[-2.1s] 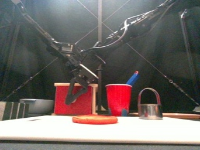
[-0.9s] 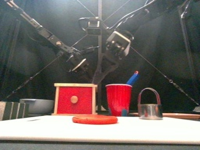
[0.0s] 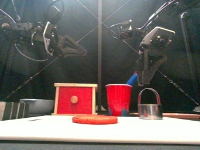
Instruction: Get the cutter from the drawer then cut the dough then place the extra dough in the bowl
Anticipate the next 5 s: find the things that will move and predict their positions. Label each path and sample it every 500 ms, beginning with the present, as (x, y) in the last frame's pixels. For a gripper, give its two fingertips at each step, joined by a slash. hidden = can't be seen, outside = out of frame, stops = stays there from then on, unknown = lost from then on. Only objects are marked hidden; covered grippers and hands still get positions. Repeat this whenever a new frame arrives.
round metal cutter with handle: (150, 106) (150, 106) (143, 96) (121, 96) (99, 96) (98, 98) (96, 99) stops
left gripper: (87, 52)/(85, 55) (82, 53)/(81, 56) (79, 57)/(78, 60) (76, 61)/(75, 64) (73, 65)/(71, 68) (72, 67)/(70, 70) (72, 67)/(70, 70) (72, 67)/(71, 70) (78, 58)/(76, 61) (87, 49)/(86, 56) (93, 56)/(91, 66)
right gripper: (141, 86)/(139, 84) (152, 98)/(146, 97) (143, 90)/(141, 89) (122, 89)/(121, 89) (101, 88)/(101, 89) (100, 90)/(99, 91) (97, 90)/(98, 92) (101, 86)/(100, 89) (111, 72)/(109, 73) (117, 66)/(115, 64) (109, 75)/(108, 72)

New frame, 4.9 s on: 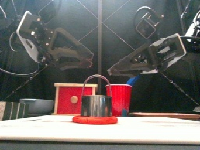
round metal cutter with handle: (96, 99) (97, 99) (97, 99) (97, 99) (97, 99) (97, 99) (97, 100) (96, 102) (96, 103) stops
left gripper: (93, 55)/(91, 65) (93, 62)/(91, 71) (93, 68)/(91, 76) (93, 75)/(90, 82) (93, 82)/(90, 89) (92, 90)/(90, 94) (92, 92)/(90, 95) (91, 97)/(89, 99) (91, 98)/(89, 101) stops
right gripper: (110, 74)/(108, 71) (107, 79)/(106, 76) (105, 84)/(103, 81) (104, 89)/(101, 86) (104, 92)/(102, 89) (104, 93)/(102, 91) (104, 94)/(102, 92) (101, 98)/(100, 97) (100, 100)/(99, 99) stops

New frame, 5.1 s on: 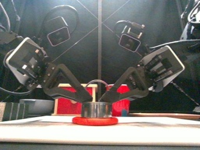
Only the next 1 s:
left gripper: (92, 99)/(91, 101) (95, 96)/(92, 100) (100, 84)/(97, 90)

